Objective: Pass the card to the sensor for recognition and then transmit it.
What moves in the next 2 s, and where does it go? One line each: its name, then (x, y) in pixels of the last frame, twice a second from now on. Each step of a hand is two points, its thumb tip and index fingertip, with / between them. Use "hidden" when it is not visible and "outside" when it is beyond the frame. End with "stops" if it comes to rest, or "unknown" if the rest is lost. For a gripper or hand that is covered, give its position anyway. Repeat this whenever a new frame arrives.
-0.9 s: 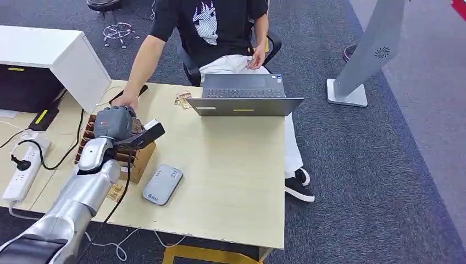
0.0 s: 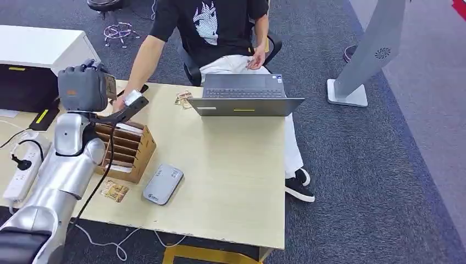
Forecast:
brown printed card: (108, 85) (82, 57) (28, 39) (24, 37) (19, 35)
robot hand: (104, 82)/(103, 70) (76, 53)/(74, 40) (23, 37)/(20, 21) (20, 38)/(14, 21) (17, 39)/(8, 20)
human hand on the left: (127, 116)/(116, 119) (98, 85)/(100, 98) (41, 47)/(34, 58) (37, 47)/(30, 56) (34, 48)/(26, 53)

